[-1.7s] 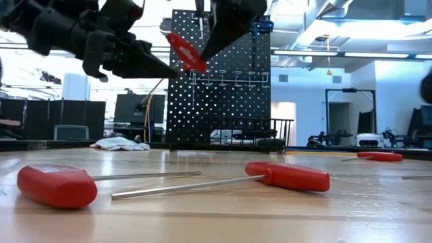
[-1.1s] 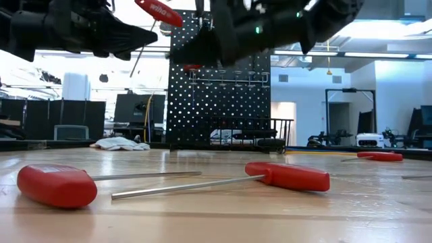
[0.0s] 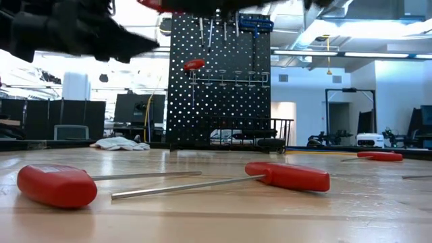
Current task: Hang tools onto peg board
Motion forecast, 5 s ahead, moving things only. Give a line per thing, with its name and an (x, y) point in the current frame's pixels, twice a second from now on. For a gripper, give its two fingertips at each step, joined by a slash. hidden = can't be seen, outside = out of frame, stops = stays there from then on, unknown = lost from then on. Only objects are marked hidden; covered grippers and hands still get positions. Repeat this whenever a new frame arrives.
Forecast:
red T-handle hex key: (155, 11) (180, 33) (205, 54) (209, 73) (208, 78) (208, 78) hidden hidden hidden (208, 78) (208, 78)
red T-handle hex key: (91, 183) (91, 183) (91, 183) (91, 183) (91, 183) (88, 182) (81, 180) (74, 178) (122, 122) (170, 65) (173, 66)
robot's left gripper: (155, 37)/(154, 37) (155, 77)/(152, 76) (156, 76)/(153, 75) (156, 75)/(153, 74) (154, 79)/(148, 81) (144, 83)/(133, 87) (143, 110)/(133, 116) (141, 106)/(133, 111) (129, 83)/(115, 86) (163, 47)/(142, 62) (173, 55)/(171, 56)
robot's right gripper: (161, 10)/(162, 11) (212, 7)/(214, 7) (211, 40)/(213, 40) (211, 59)/(215, 60) (217, 23)/(223, 27) (281, 117)/(264, 118) (167, 156)/(153, 141) (144, 207)/(143, 206) (193, 146)/(193, 146) (194, 88)/(194, 88) (192, 80)/(192, 80)

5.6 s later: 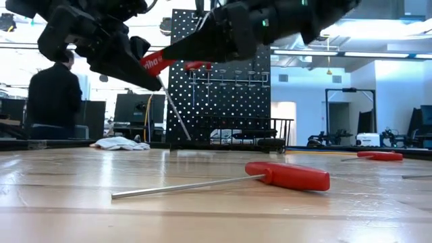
red T-handle hex key: (163, 83) (182, 73) (201, 63) (240, 19) (225, 36) (225, 63) (224, 79) (224, 79) (224, 79) (224, 79) hidden
red T-handle hex key: (240, 180) (240, 180) (240, 180) (240, 180) (240, 180) (240, 180) (240, 180) (240, 180) (241, 180) (232, 171) (175, 130)
robot's left gripper: (159, 87)/(157, 87) (162, 86)/(160, 86) (159, 98)/(154, 100) (155, 102)/(149, 103) (156, 101)/(150, 102) (156, 101)/(150, 103) (156, 101)/(150, 103) (153, 94)/(144, 97) (156, 84)/(145, 86) (154, 84)/(142, 85) (154, 101)/(144, 100)
robot's right gripper: (163, 57)/(163, 56) (164, 66)/(166, 65) (173, 69)/(173, 69) (250, 5)/(252, 6) (228, 20)/(230, 20) (226, 47)/(227, 48) (222, 58)/(229, 59) (244, 33)/(244, 38) (261, 138)/(234, 130) (234, 190)/(229, 186) (179, 137)/(179, 137)

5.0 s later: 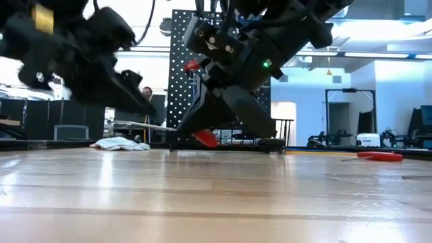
red T-handle hex key: (175, 130) (177, 130) (179, 131) (177, 139) (174, 150) (171, 160) (168, 139) (168, 106) (167, 88) (158, 84) (154, 86)
robot's left gripper: (154, 101)/(144, 100) (160, 126)/(152, 124) (154, 132)/(153, 132) (157, 130)/(155, 130) (149, 147)/(142, 148) (158, 168)/(154, 170) (161, 156)/(161, 156) (168, 112)/(168, 112) (168, 97)/(168, 97) (152, 88)/(152, 88) (151, 87)/(151, 87)
robot's right gripper: (179, 137)/(179, 137) (176, 134)/(176, 134) (175, 133)/(175, 133) (171, 127)/(171, 127) (212, 111)/(213, 110) (225, 102)/(226, 102) (217, 112)/(224, 115) (196, 122)/(206, 133) (181, 84)/(189, 99) (179, 78)/(187, 99) (157, 84)/(167, 106)

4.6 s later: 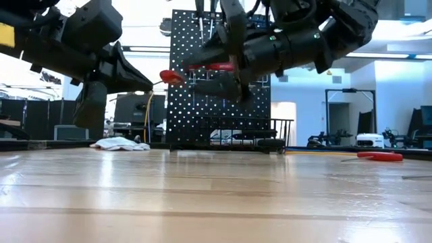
red T-handle hex key: (155, 84) (154, 86) (166, 79) (174, 76) (172, 75) (161, 63) (158, 34) (207, 25) (245, 39) (243, 52) (242, 72)
robot's left gripper: (151, 87)/(151, 87) (151, 87)/(151, 87) (158, 107)/(158, 112) (170, 123)/(168, 124) (169, 117)/(169, 117) (155, 77)/(155, 77) (148, 56)/(148, 56) (143, 90)/(143, 91) (142, 95)/(142, 97) stops
robot's right gripper: (179, 78)/(188, 99) (153, 83)/(164, 104) (176, 83)/(178, 86) (173, 76)/(175, 78) (178, 84)/(182, 90) (171, 81)/(179, 88) (155, 48)/(161, 54) (222, 28)/(223, 29) (246, 29)/(247, 29) (246, 46)/(248, 45) (245, 61)/(247, 61)

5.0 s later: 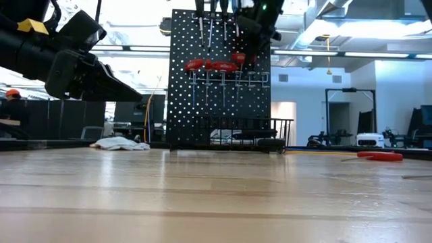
red T-handle hex key: (375, 157) (375, 157) (375, 157) (375, 157) (375, 158) (281, 156) (153, 153) (144, 153) (149, 143) (148, 108) (148, 87)
robot's left gripper: (141, 97)/(141, 98) (141, 97)/(141, 99) (141, 98)/(139, 99) (149, 88)/(147, 90) (146, 94)/(144, 96) (147, 94)/(145, 95) (158, 92)/(155, 89) (140, 146)/(139, 150) (141, 161)/(141, 161) (143, 111)/(143, 111) (144, 94)/(144, 94)
robot's right gripper: (245, 61)/(247, 61) (244, 61)/(248, 61) (298, 44)/(299, 47) (378, 138)/(389, 132) (373, 167)/(381, 159) (326, 155)/(327, 154) (218, 77)/(218, 77) (199, 119)/(203, 116) (202, 122)/(206, 118) (186, 111)/(186, 101) (167, 112)/(164, 92)

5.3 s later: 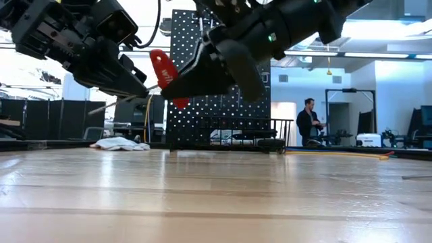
red T-handle hex key: (150, 85) (222, 64) (262, 45) (257, 43) (258, 41) (262, 50) (260, 63) (272, 50) (258, 13) (241, 10) (225, 17)
robot's left gripper: (145, 95)/(145, 95) (137, 134)/(132, 136) (138, 142)/(132, 144) (138, 142)/(132, 144) (138, 142)/(133, 144) (138, 142)/(133, 144) (141, 139)/(137, 140) (153, 125)/(148, 127) (195, 50)/(193, 52) (213, 4)/(214, 6) (211, 31)/(213, 32)
robot's right gripper: (162, 105)/(161, 96) (238, 54)/(240, 54) (264, 41)/(266, 41) (260, 50)/(261, 49) (266, 42)/(267, 42) (265, 50)/(266, 50) (265, 63)/(266, 63) (274, 56)/(275, 57) (269, 25)/(269, 26) (239, 25)/(238, 26) (228, 26)/(226, 27)

